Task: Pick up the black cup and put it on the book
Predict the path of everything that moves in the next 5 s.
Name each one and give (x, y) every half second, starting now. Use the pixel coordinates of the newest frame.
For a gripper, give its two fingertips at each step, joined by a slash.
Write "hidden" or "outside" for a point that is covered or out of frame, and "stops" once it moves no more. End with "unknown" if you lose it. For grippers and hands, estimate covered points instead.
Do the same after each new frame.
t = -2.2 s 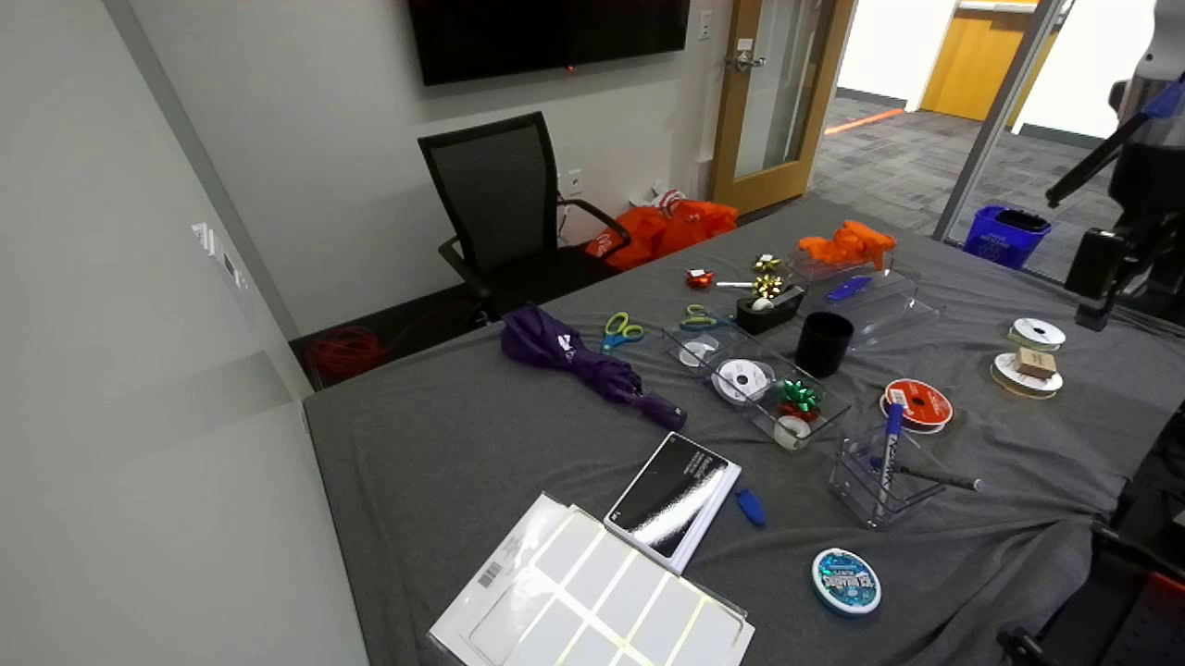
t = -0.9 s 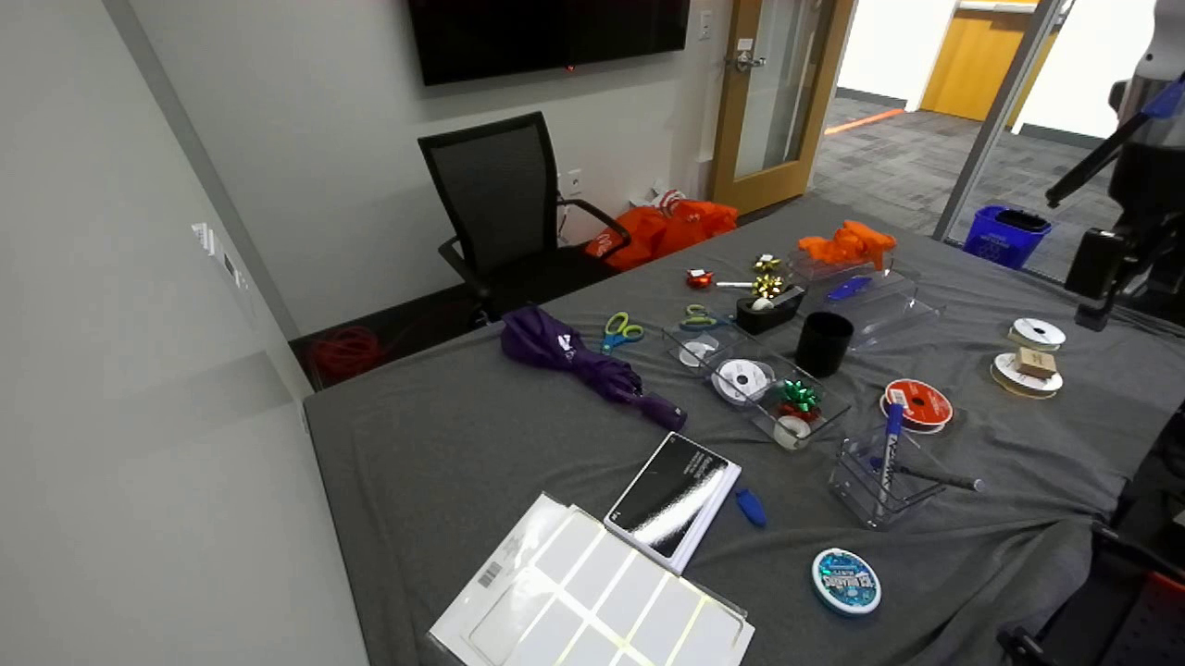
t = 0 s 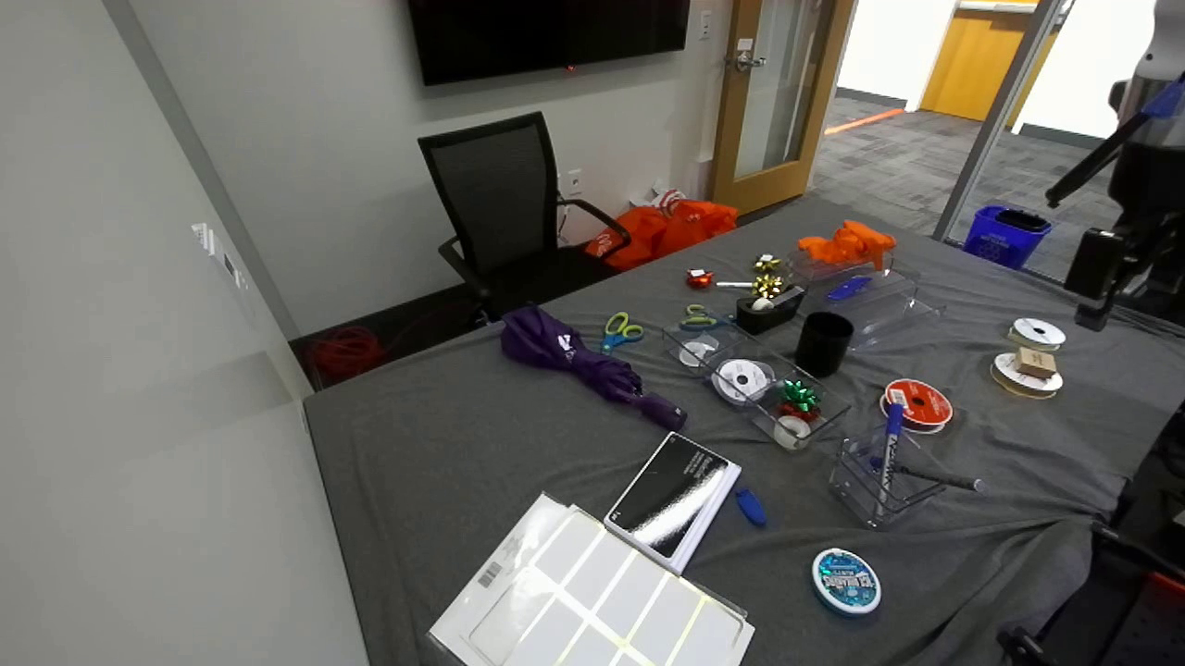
gripper: (1153, 284)/(1090, 319) (1119, 291)/(1037, 309) (1035, 271)/(946, 267) (953, 235)/(873, 216) (886, 214)/(820, 186) (863, 204)/(803, 175) (862, 204)/(803, 174) (889, 216)/(834, 190) (912, 253)/(859, 232) (903, 267)/(854, 246) (899, 270)/(851, 249)

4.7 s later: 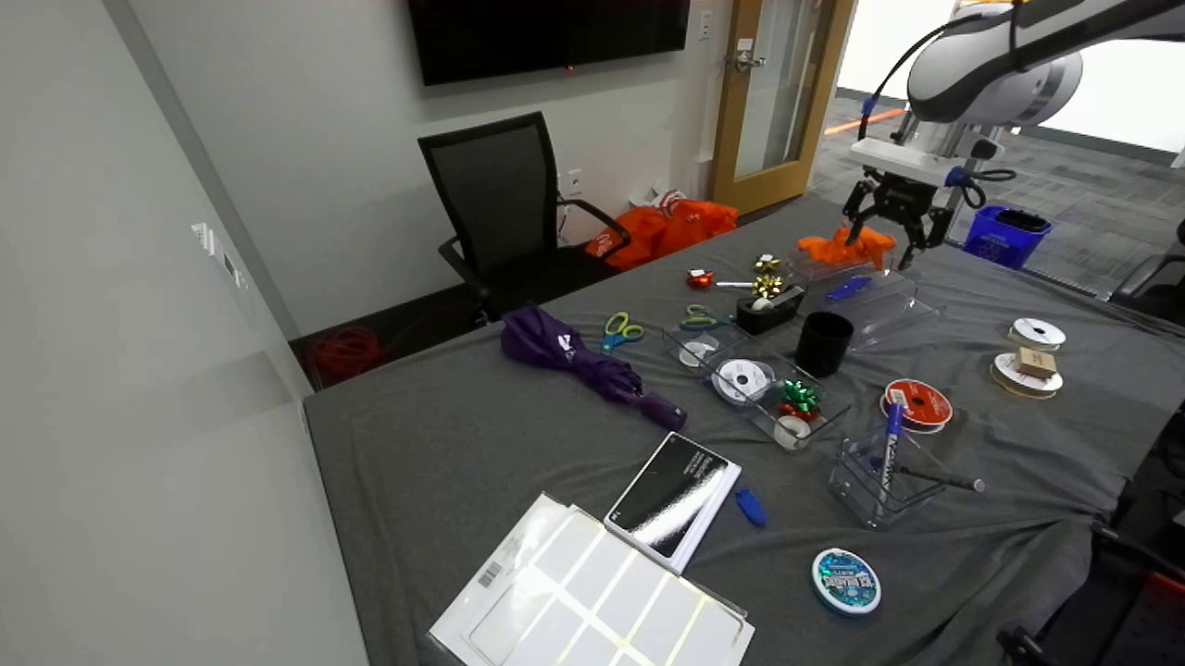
black cup: (822, 344) (822, 344) (822, 344) (822, 344) (822, 344) (822, 344) (822, 344) (821, 344) (828, 326) (839, 299) (851, 272)
gripper: (902, 265)/(853, 244) (895, 279)/(848, 259) (885, 307)/(839, 289) (880, 319)/(833, 303) (863, 337)/(816, 321) (851, 345)/(806, 326) (841, 352)/(812, 339) (831, 354)/(823, 350) (836, 343)/(827, 339) (857, 292)/(848, 288) (859, 283)/(849, 278)

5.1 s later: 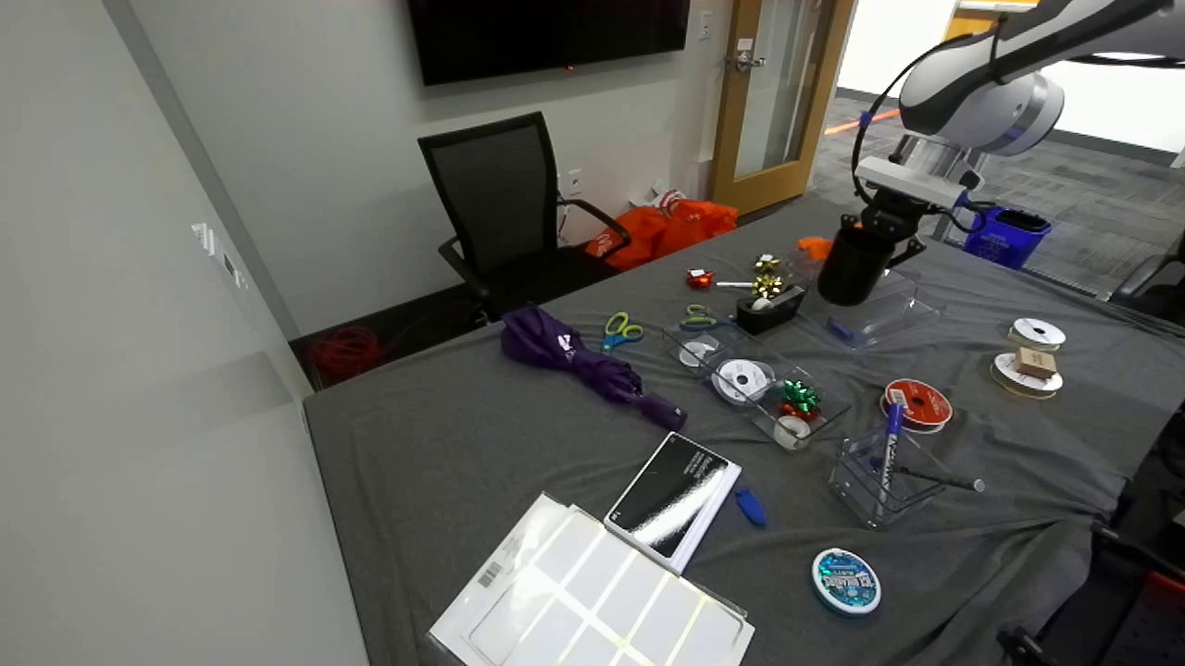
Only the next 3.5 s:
black cup: (854, 265) (819, 310) (785, 355) (752, 399) (724, 417) (696, 435) (675, 447) (674, 446)
gripper: (860, 284)/(850, 279) (840, 321)/(829, 318) (797, 370)/(785, 367) (766, 398)/(755, 395) (721, 424)/(710, 420) (698, 442)/(688, 437) (693, 446)/(683, 441) (697, 441)/(669, 428)

